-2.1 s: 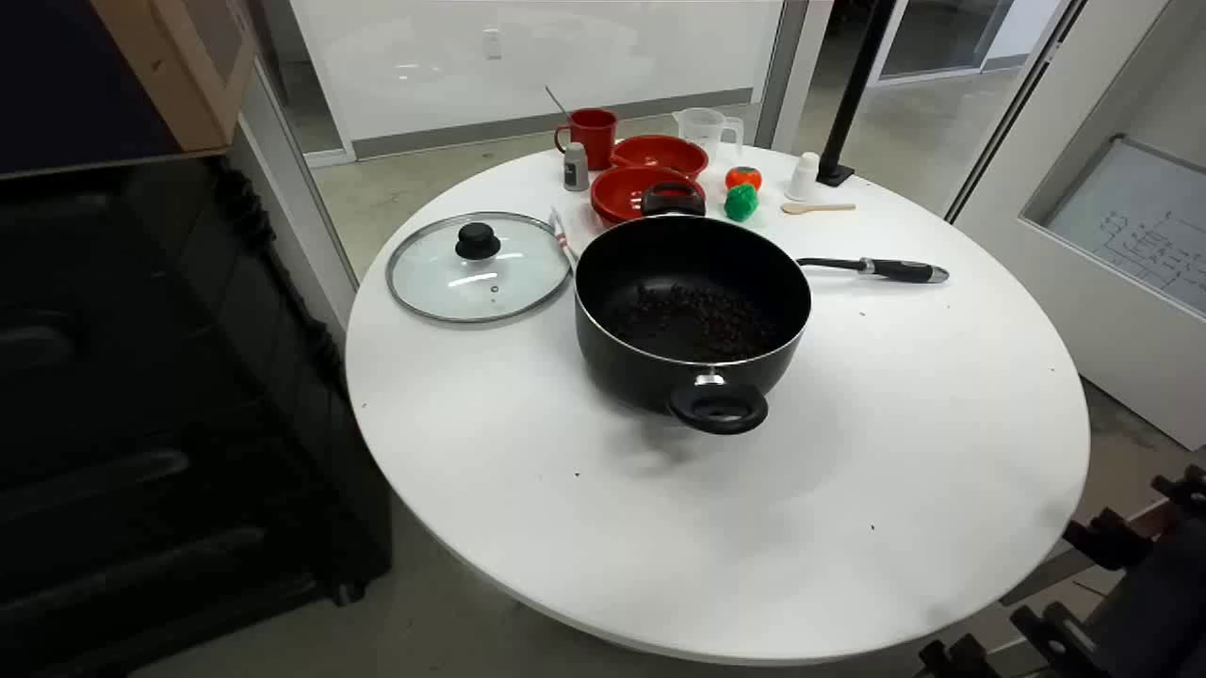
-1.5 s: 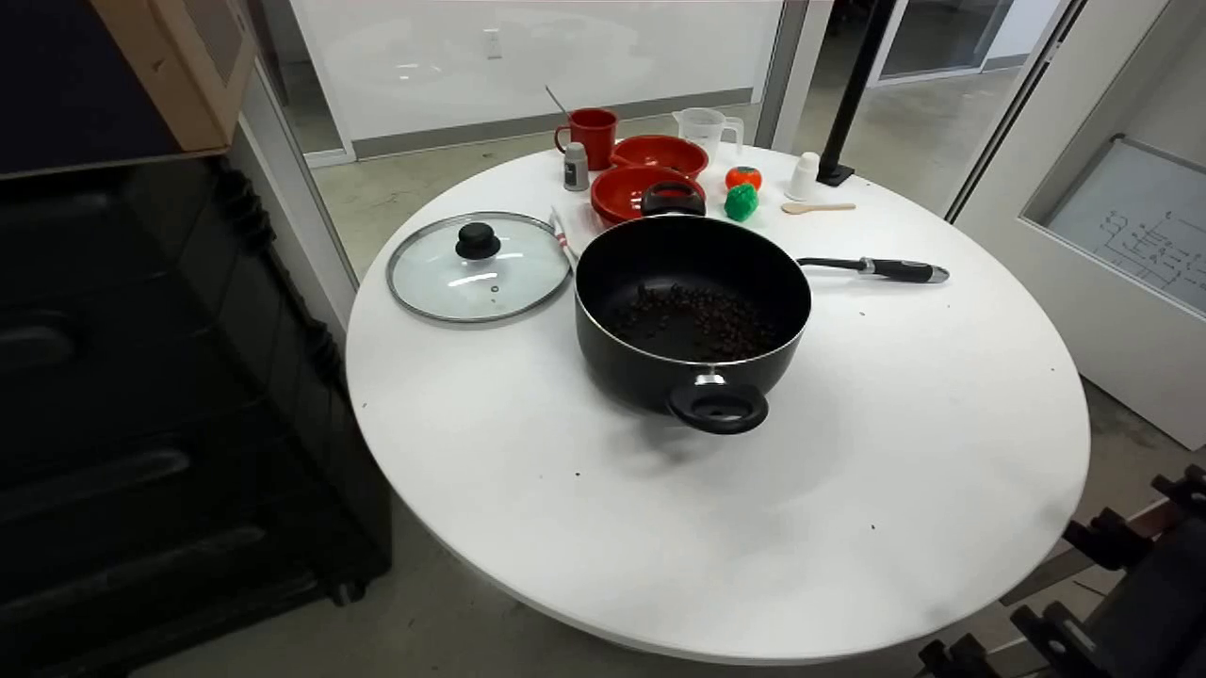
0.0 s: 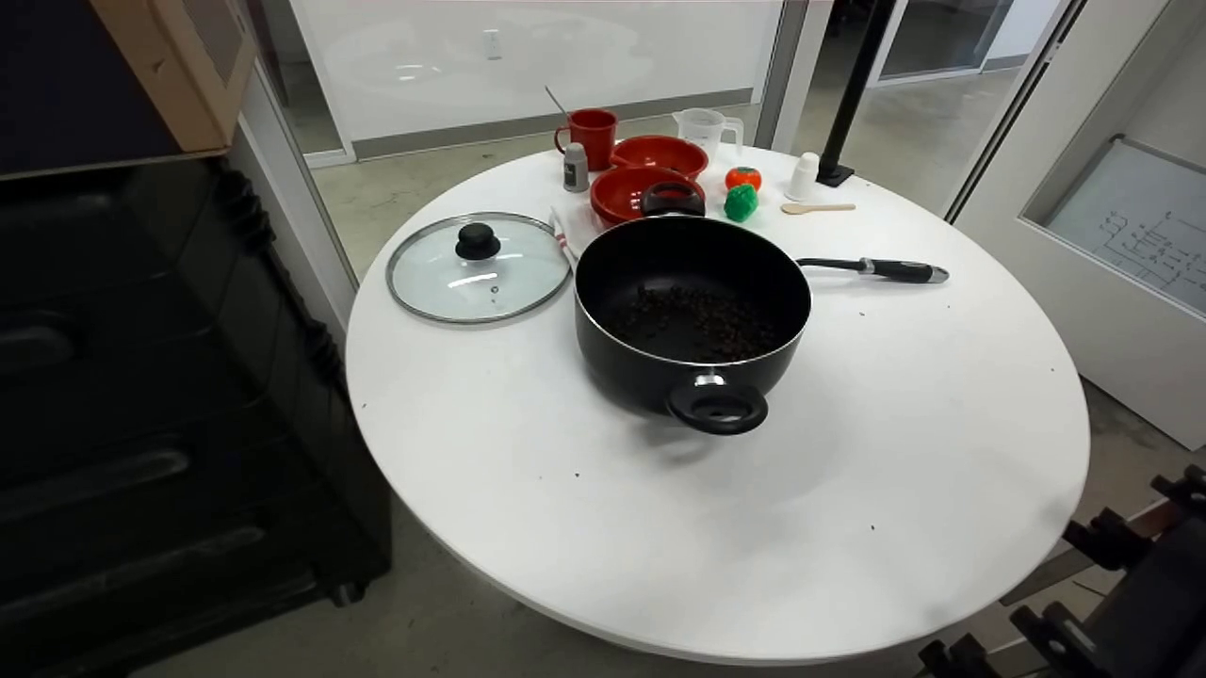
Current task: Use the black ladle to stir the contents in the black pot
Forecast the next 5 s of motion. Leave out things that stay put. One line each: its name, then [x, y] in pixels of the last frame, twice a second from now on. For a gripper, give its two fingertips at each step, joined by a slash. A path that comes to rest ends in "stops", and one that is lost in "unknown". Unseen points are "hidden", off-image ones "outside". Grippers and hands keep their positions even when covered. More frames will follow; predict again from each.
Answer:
gripper: outside outside [890, 66]/[950, 82] [897, 100]/[953, 115] [911, 109]/[961, 125] [880, 121]/[927, 144] [877, 150]/[919, 174] [875, 163]/[914, 189] [880, 180]/[916, 205] [885, 191]/[922, 214] [898, 211]/[936, 234]

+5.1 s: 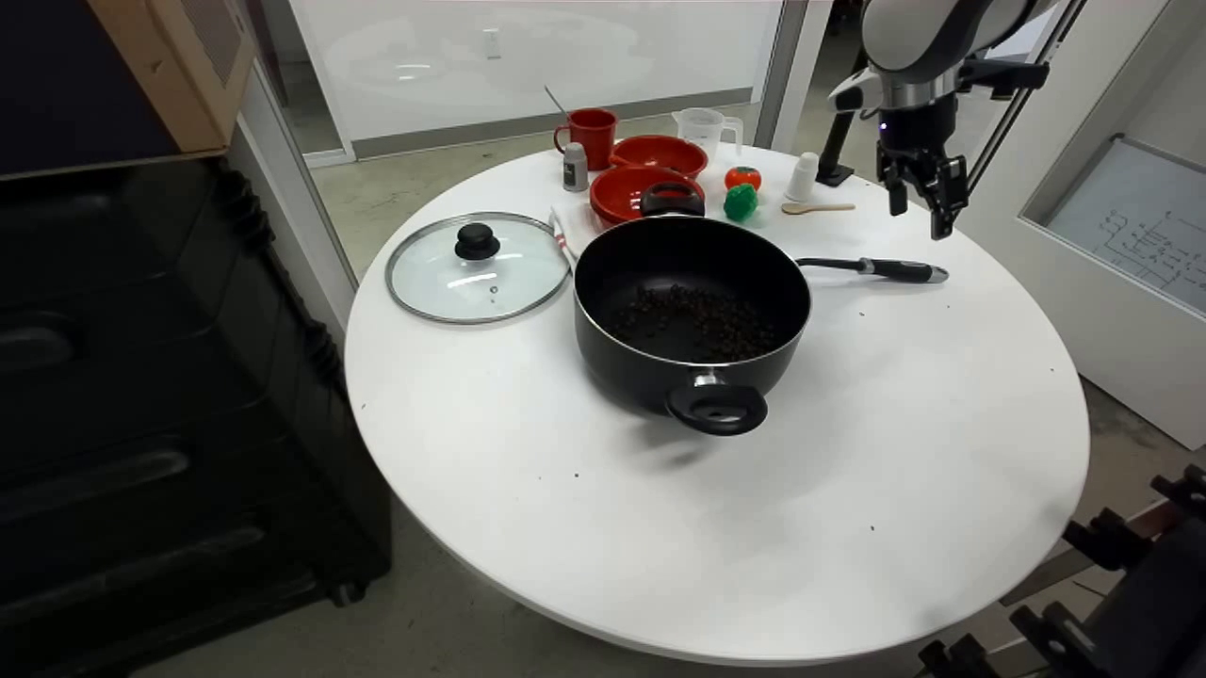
gripper: [901, 212]/[940, 236] [925, 228]/[971, 254] [926, 242]/[972, 271] [917, 243]/[962, 272] [906, 248]/[950, 276] [906, 257]/[937, 276] [918, 259]/[929, 265] [924, 259]/[925, 259] [908, 258]/[934, 272] [900, 267]/[927, 281] [912, 267]/[928, 276]

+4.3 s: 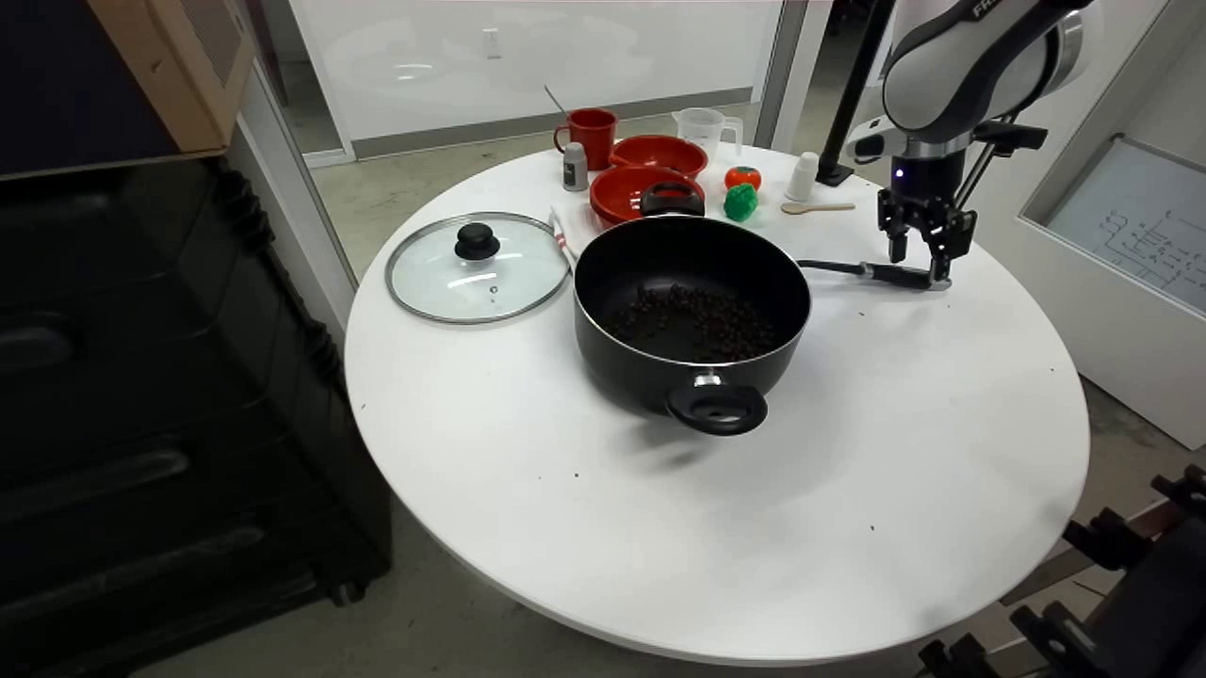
black ladle: [831, 267] [833, 254] [836, 241] [832, 192] [830, 128] [833, 105] [819, 152] [801, 195] [792, 200] [785, 219] [778, 252]
gripper: [899, 261]/[936, 280] [907, 268]/[923, 276] [925, 259]/[941, 266] [930, 203]/[943, 210] [932, 131]/[948, 136] [961, 50]/[988, 49] [926, 66]/[956, 61] [881, 87]/[908, 87] [872, 92]/[896, 100] [857, 113]/[882, 125] [850, 139]/[877, 150]

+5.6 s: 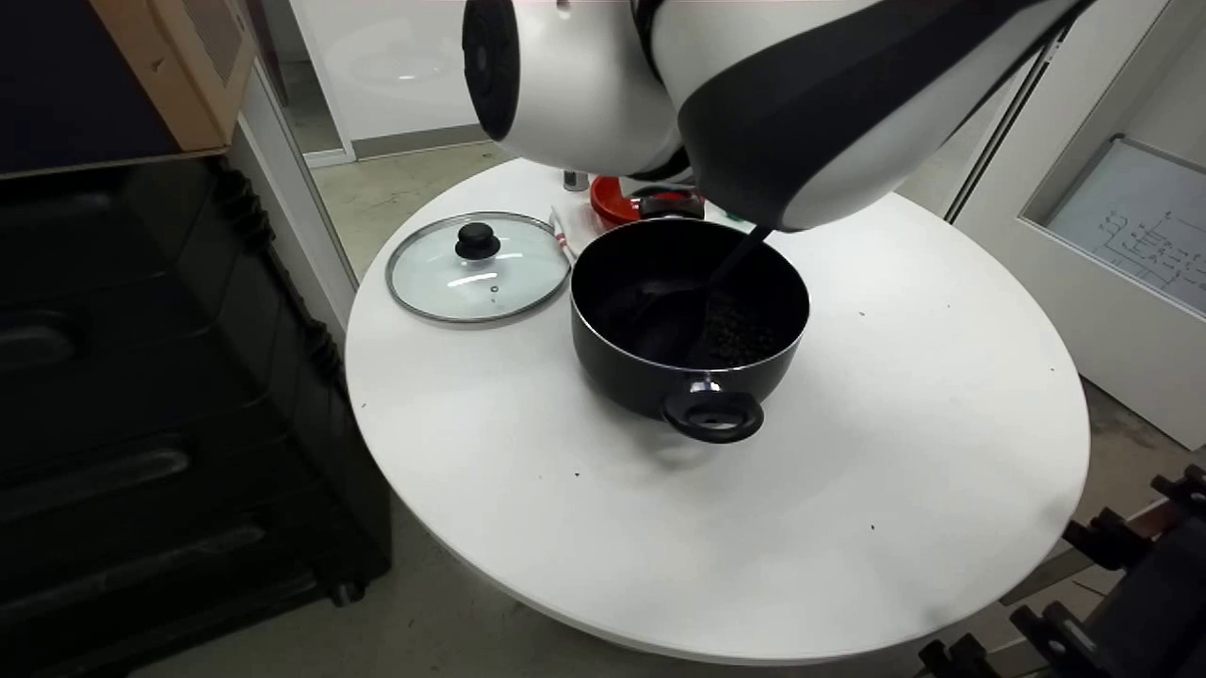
black ladle: [746, 247] [764, 223] [782, 200] [803, 202] [825, 222] [836, 240] [843, 253] [817, 257] [774, 256] [755, 228] [759, 201]
gripper: [820, 140]/[846, 155] [805, 129]/[826, 147] [860, 108]/[878, 125] [920, 104]/[942, 118] [924, 102]/[951, 115] [931, 89]/[964, 100] [915, 113]/[952, 121] [858, 112]/[894, 124] [805, 116]/[838, 133] [801, 103]/[831, 122] [817, 80]/[844, 99]

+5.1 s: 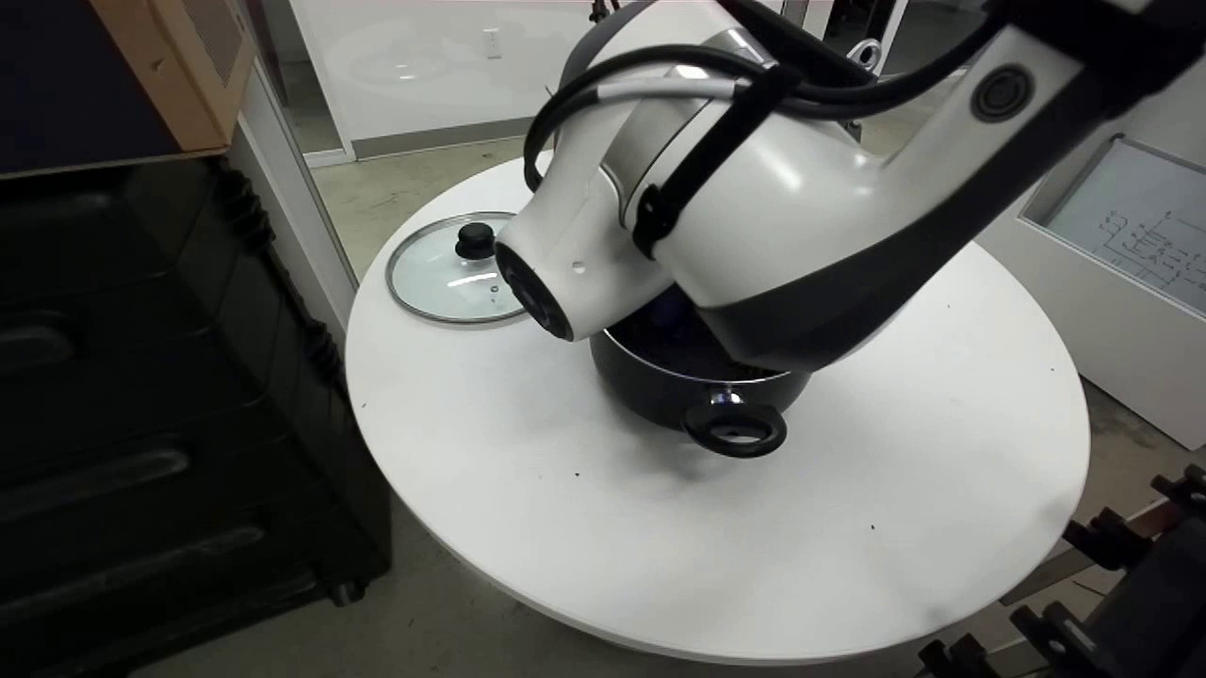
black ladle: [759, 198] [794, 173] [842, 185] [836, 222] [816, 242] [792, 258] [773, 244] [760, 187] [772, 159] [805, 157] [819, 167]
black pot: [710, 331] [710, 331] [710, 331] [712, 331] [717, 341] [722, 353] stops
gripper: [818, 79]/[845, 98] [867, 55]/[894, 73] [922, 71]/[956, 80] [897, 112]/[932, 119] [867, 160]/[902, 168] [828, 175]/[860, 188] [817, 158]/[845, 173] [850, 62]/[878, 81] outside outside/[959, 13] [933, 17]/[957, 45]

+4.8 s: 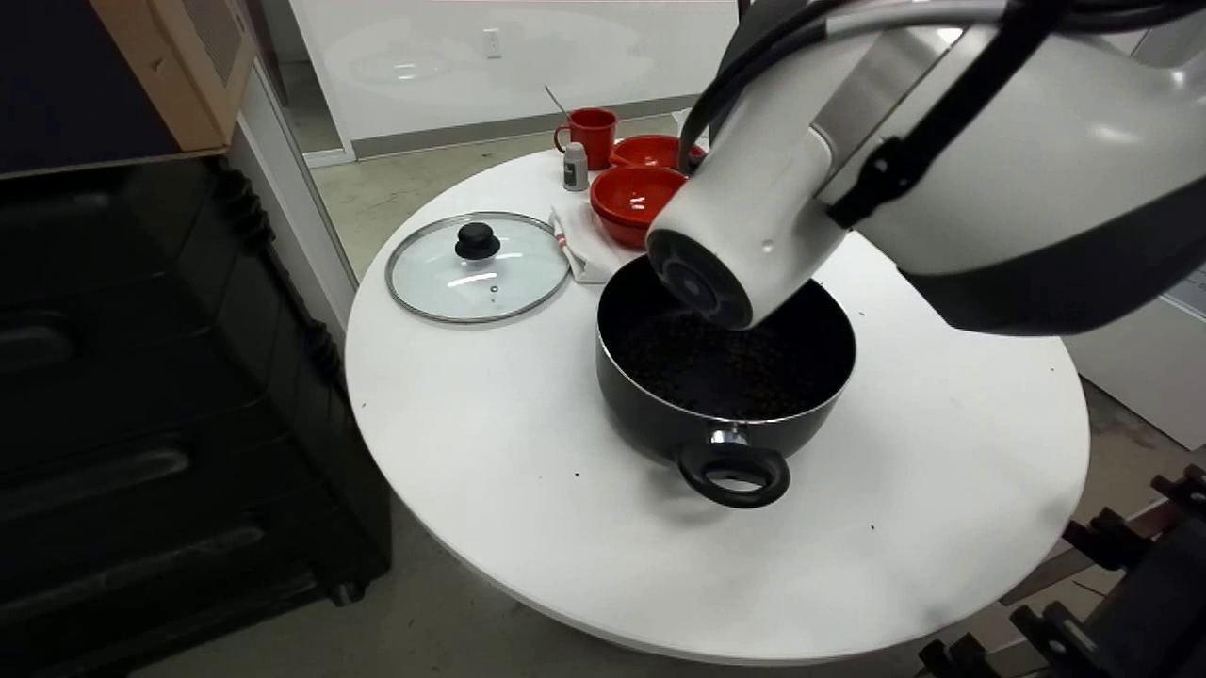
black ladle: [825, 156] [810, 183] [794, 209] [781, 237] [793, 263] [828, 248] [812, 219] [761, 229] [750, 263] [786, 276] [828, 261]
gripper: [930, 9]/[956, 34] [919, 27]/[941, 55] [883, 52]/[909, 77] [817, 122]/[845, 143] [830, 158]/[861, 174] [880, 136]/[912, 151] [865, 89]/[894, 108] [815, 113]/[839, 133] [800, 162]/[824, 181] [840, 183]/[867, 200] [899, 162]/[927, 178]

